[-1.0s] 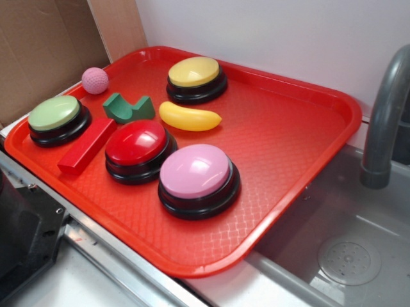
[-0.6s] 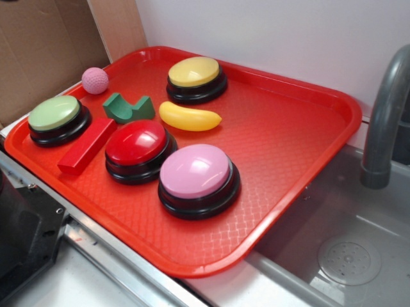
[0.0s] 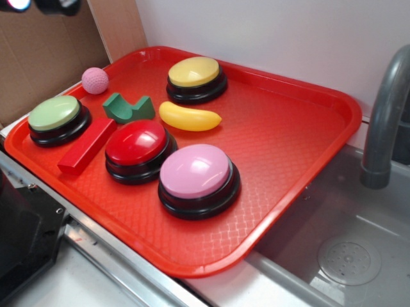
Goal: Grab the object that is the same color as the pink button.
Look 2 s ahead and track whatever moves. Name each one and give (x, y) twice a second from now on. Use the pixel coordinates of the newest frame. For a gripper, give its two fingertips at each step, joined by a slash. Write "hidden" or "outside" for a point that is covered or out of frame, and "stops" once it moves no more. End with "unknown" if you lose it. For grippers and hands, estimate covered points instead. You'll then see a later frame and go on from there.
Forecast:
robot's right gripper: (28, 17)/(70, 19) (56, 34)/(102, 32) (70, 54)/(114, 48) (81, 78)/(121, 72) (82, 89)/(118, 82)

